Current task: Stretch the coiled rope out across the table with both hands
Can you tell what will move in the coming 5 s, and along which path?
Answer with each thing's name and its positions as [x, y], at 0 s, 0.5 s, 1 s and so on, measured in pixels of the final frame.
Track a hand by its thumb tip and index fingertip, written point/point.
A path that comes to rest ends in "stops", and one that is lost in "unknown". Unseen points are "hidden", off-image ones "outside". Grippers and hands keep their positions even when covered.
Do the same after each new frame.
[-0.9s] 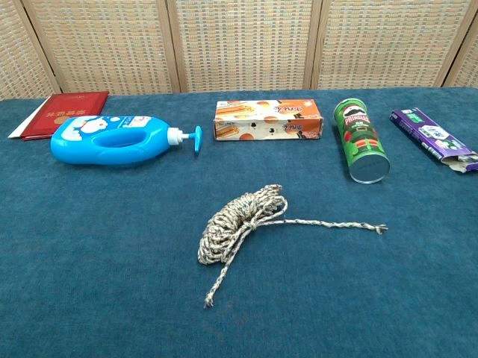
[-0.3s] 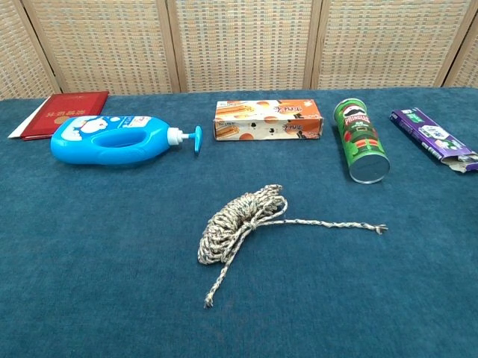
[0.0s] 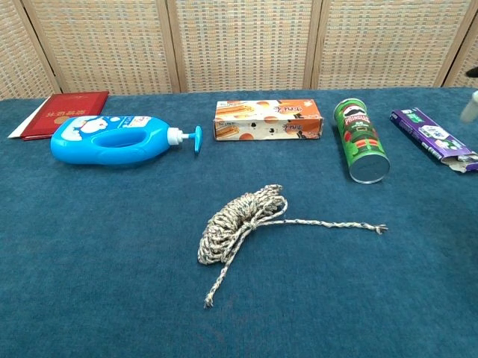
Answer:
left robot hand: outside outside outside outside outside outside outside [0, 175]/[43, 133] [52, 211]/[96, 176] [128, 259]/[164, 237] [177, 284]/[202, 274]
right robot hand: [477, 145]/[464, 120] [373, 206]/[357, 184] [364, 223]/[350, 204] [359, 229]/[349, 214] [359, 232]/[353, 222] [360, 232]/[356, 225] [357, 228]/[356, 222] [357, 225]/[357, 221] [359, 223]/[359, 219] stops

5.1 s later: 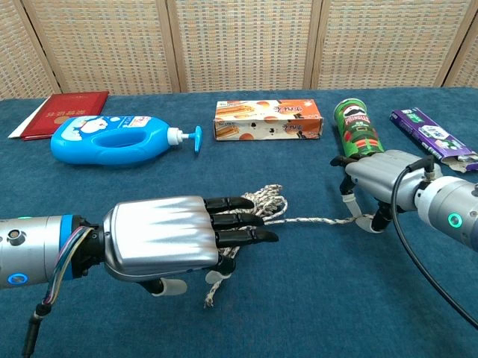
coiled speckled rope: [243, 225] [243, 225] [243, 225] [243, 225] [243, 225] [243, 224] [240, 219] [235, 212] [231, 208] [228, 202] [225, 202]
left robot hand: [184, 287]/[208, 279] [198, 293]/[214, 290] [203, 302]/[218, 298] [209, 303]/[217, 301] [207, 301]/[214, 299] [189, 275]/[196, 272] [135, 220]/[140, 215] [63, 167]/[67, 161] [41, 159]/[45, 154] [33, 162]/[37, 156] [12, 139]/[34, 111]
right robot hand: [358, 221]/[358, 216] [358, 220]/[359, 216] [358, 221]/[359, 217] [360, 221]/[361, 217] [359, 221]/[360, 218] [361, 217]/[362, 214] [377, 208]/[378, 205] [409, 202]/[410, 198] [436, 197]/[436, 193] [461, 194]/[462, 189] [475, 146]/[465, 124]

